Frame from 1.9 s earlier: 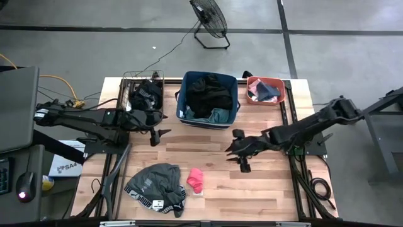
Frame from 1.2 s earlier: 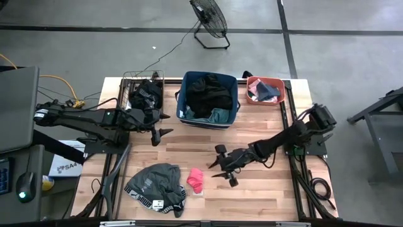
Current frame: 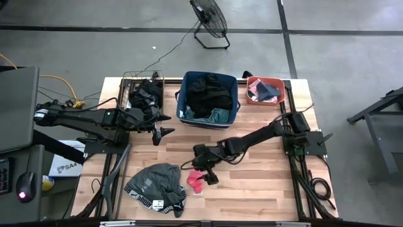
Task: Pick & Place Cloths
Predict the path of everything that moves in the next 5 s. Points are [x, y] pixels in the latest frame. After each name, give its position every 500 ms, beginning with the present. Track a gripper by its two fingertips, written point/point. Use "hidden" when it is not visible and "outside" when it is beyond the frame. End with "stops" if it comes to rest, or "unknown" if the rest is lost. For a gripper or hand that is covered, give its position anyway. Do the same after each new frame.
pink cloth: [195, 180] [195, 182] [195, 177] [212, 145] [241, 107] [253, 89] [255, 87] [255, 89] [255, 90] [256, 88] [258, 88]
robot's right gripper: [197, 179]/[193, 166] [198, 180]/[193, 170] [196, 171]/[196, 170] [216, 141]/[216, 140] [248, 104]/[249, 104] [270, 84]/[270, 84] [267, 83]/[267, 83] [261, 91]/[261, 91] [260, 91]/[262, 91] [257, 87]/[266, 84] [260, 88]/[270, 85]

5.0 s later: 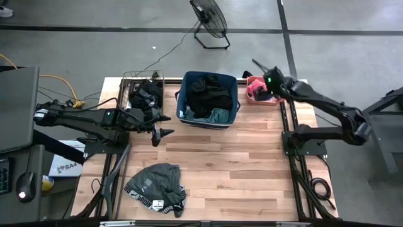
robot's left gripper: [171, 119]/[174, 131] [171, 119]/[174, 131] [171, 119]/[174, 131] [171, 120]/[174, 132] [171, 120]/[174, 131] [170, 122]/[173, 133] [170, 140]/[171, 151] [164, 164]/[162, 177] [159, 169]/[158, 180] [158, 171]/[158, 178] [163, 175]/[163, 175]
robot's right gripper: [260, 88]/[270, 85] [241, 122]/[244, 114] [241, 131]/[242, 122] [249, 131]/[248, 123] [252, 134]/[250, 125] stops

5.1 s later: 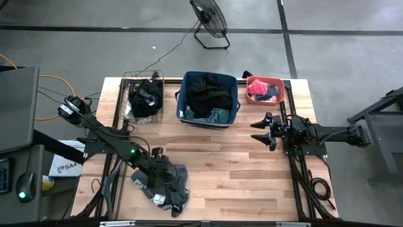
grey boxer briefs: [163, 187] [174, 153] [164, 129] [154, 97] [148, 91] [144, 93] [142, 92] [142, 92] stops
robot's left gripper: [166, 174]/[166, 174] [169, 150]/[169, 150] [161, 118]/[161, 118] [149, 83]/[149, 83] [134, 66]/[134, 66] [132, 79]/[132, 79] [148, 88]/[148, 88] [150, 96]/[150, 96] [152, 95]/[153, 95] [150, 83]/[155, 86] [133, 88]/[138, 91]

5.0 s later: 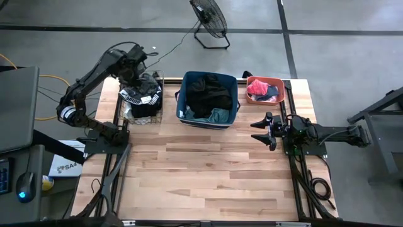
robot's left gripper: [133, 88]/[138, 91] [134, 94]/[134, 94] [147, 101]/[147, 101] [149, 95]/[149, 95] [147, 88]/[147, 88] [157, 104]/[157, 104] [151, 131]/[151, 131] [150, 134]/[150, 134] [156, 137]/[156, 137] [158, 138]/[158, 138] [158, 140]/[158, 140]

